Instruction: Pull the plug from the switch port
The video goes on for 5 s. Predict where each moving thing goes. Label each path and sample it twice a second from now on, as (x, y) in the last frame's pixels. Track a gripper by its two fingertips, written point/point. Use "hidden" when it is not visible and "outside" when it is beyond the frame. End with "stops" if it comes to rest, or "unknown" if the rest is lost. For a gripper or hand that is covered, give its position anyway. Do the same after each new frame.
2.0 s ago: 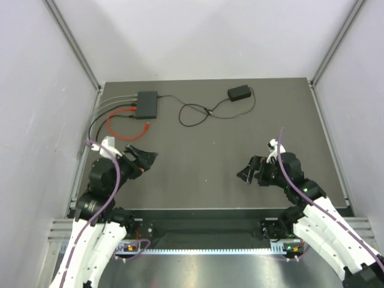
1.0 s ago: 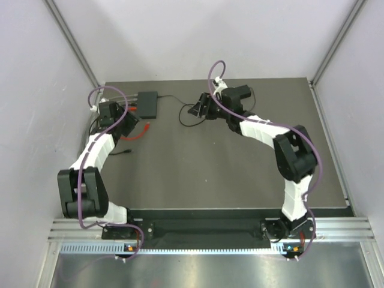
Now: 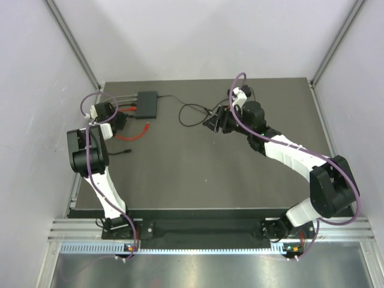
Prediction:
dark network switch: (146, 105) (146, 105) (152, 109) (170, 131) (183, 158) stops
red ethernet cable: (125, 125) (125, 125) (129, 128) (144, 150) (153, 175) stops
black ethernet cable: (111, 134) (110, 134) (111, 136) (122, 154) (130, 175) (130, 175) (131, 176) (130, 176) (130, 174) stops
black ethernet cable: (104, 120) (104, 120) (108, 123) (120, 138) (125, 159) (125, 161) stops
grey ethernet cable: (114, 98) (114, 98) (117, 101) (124, 117) (129, 133) stops
grey ethernet cable: (112, 106) (112, 106) (114, 109) (122, 125) (126, 142) (125, 144) stops
robot's left gripper: (125, 120)/(127, 115) (127, 117)/(128, 113) (130, 116)/(130, 115) (152, 139)/(153, 139) (161, 166)/(161, 166) (158, 175)/(163, 168) (163, 166)/(165, 164) (163, 174)/(165, 169) (162, 173)/(164, 167) (164, 171)/(166, 166) (166, 169)/(167, 166)
robot's right gripper: (204, 122)/(213, 122) (205, 126)/(214, 125) (207, 129)/(216, 129) (212, 140)/(222, 140) (205, 150)/(215, 150) (197, 163)/(206, 164) (190, 150)/(196, 150) (191, 152)/(198, 152) (188, 150)/(195, 150) (184, 149)/(191, 149) (181, 146)/(188, 146)

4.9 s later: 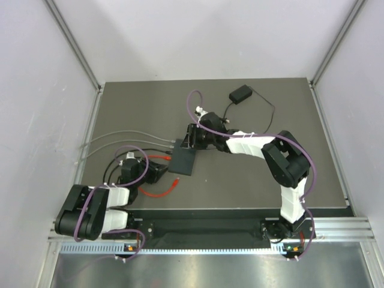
red ethernet cable: (154, 177) (154, 176) (154, 175) (154, 175) (154, 175) (154, 175) (155, 176) (156, 177) (157, 178) (161, 179) (162, 179)
black ethernet cable: (130, 172) (131, 172) (131, 170) (131, 170) (131, 170) (134, 171) (141, 171) (147, 172) (153, 173) (158, 175) (211, 154)
black ethernet cable: (127, 163) (127, 163) (128, 162) (128, 162) (128, 162) (129, 162) (131, 164) (133, 165) stops
robot's left gripper: (166, 169)/(167, 166) (166, 167)/(166, 167) (167, 166)/(167, 166) (166, 166)/(166, 166) (166, 166)/(166, 166) (159, 163)/(159, 163) (158, 164)/(158, 164) (171, 172)/(171, 172) (175, 178)/(175, 178) (168, 175)/(171, 173) (152, 167)/(158, 161)
robot's right gripper: (181, 146)/(188, 146) (178, 148)/(185, 148) (170, 157)/(171, 157) (169, 158)/(169, 158) (168, 162)/(168, 162) (171, 168)/(171, 168) (178, 169)/(180, 168) (174, 160)/(182, 155) (160, 168)/(164, 165) (169, 170)/(169, 170) (200, 146)/(200, 146)

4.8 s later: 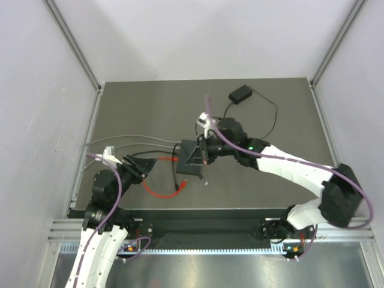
black ethernet cable: (186, 161) (261, 139) (309, 134) (312, 149) (312, 152) stops
robot's left gripper: (151, 163)/(157, 158) (154, 170)/(159, 164) (162, 172)/(167, 166) (166, 169)/(171, 163) (166, 168)/(171, 162) (167, 170)/(171, 164) (168, 174)/(172, 166) (169, 167)/(172, 160) (172, 165)/(174, 159) stops
robot's right gripper: (187, 161)/(187, 161) (246, 116)/(246, 116) (309, 147)/(309, 147) (309, 166)/(310, 168) (298, 148)/(311, 162) (208, 138)/(221, 138) (197, 147)/(205, 146) (193, 145)/(202, 144) (192, 146)/(199, 145) stops

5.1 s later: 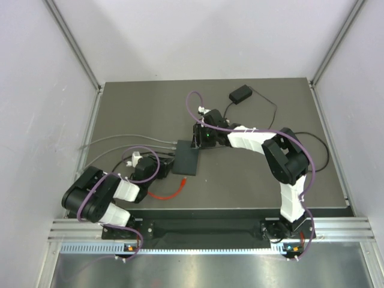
dark network switch: (186, 158) (186, 158) (187, 157) (187, 157) (187, 157) (185, 161) (185, 161) (184, 163) (183, 167) (181, 163) (179, 164)
red ethernet cable: (160, 180) (160, 180) (160, 179) (160, 178) (160, 179) (157, 180) (155, 178) (156, 180) (153, 183) (150, 178) (148, 178)
robot's left gripper: (172, 163)/(173, 158) (171, 163)/(172, 159) (173, 160)/(173, 157) (174, 159)/(174, 158) (174, 161)/(174, 159) (170, 162)/(170, 161) (171, 161)/(171, 160) (170, 163)/(171, 162) (167, 165)/(168, 164) (166, 163)/(166, 161) (164, 160)/(165, 159)
robot's right gripper: (192, 146)/(199, 146) (192, 146)/(199, 146) (192, 146)/(199, 145) (193, 146)/(202, 145) (178, 147)/(179, 147) (175, 151)/(175, 151) (171, 156)/(171, 156) (172, 158)/(172, 158) (172, 158)/(172, 158) (175, 158)/(177, 158) (197, 165)/(208, 163)

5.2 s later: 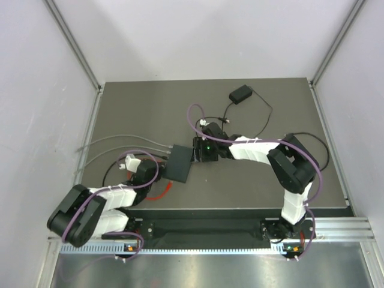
dark network switch: (179, 164) (183, 160) (186, 156) stops
red ethernet cable: (148, 179) (152, 178) (155, 179) (161, 173) (171, 171) (178, 176) (192, 161) (241, 133) (297, 134) (307, 141) (304, 151)
robot's left gripper: (164, 165)/(164, 163) (169, 162)/(169, 160) (165, 167)/(166, 166) (183, 156)/(184, 155) (199, 180)/(200, 180) (202, 185)/(202, 185) (199, 183)/(205, 184) (181, 162)/(190, 166) (184, 170)/(193, 171) (183, 171)/(192, 172) (178, 172)/(188, 170)
robot's right gripper: (192, 161)/(202, 160) (190, 155)/(197, 155) (195, 145)/(199, 145) (203, 150)/(218, 148) (197, 158)/(205, 154) (191, 162)/(196, 160) (193, 157)/(193, 157) (260, 118)/(260, 118) (312, 144)/(312, 144) (319, 152)/(319, 154) (320, 141)/(326, 156)

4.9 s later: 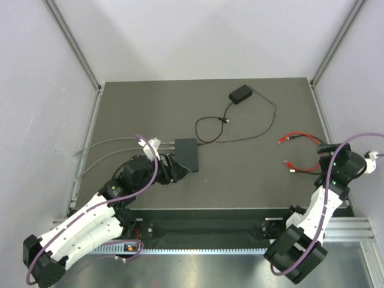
robot's left gripper: (180, 172)/(189, 171) (171, 167)/(179, 162) (164, 165)/(169, 157) (168, 162)/(172, 154) (171, 160)/(173, 153) (172, 156)/(173, 151) (173, 155)/(173, 152) (173, 154)/(174, 151) (174, 153)/(174, 151) (173, 156)/(174, 154) (173, 156)/(173, 155)
robot's right gripper: (322, 145)/(326, 161) (233, 133)/(244, 135) (189, 151)/(195, 151) (184, 145)/(185, 145) (185, 147)/(185, 147) (184, 147)/(184, 147) (185, 148)/(185, 148) (185, 148)/(185, 148) (185, 149)/(185, 149) (180, 152)/(180, 152) (184, 155)/(184, 155)

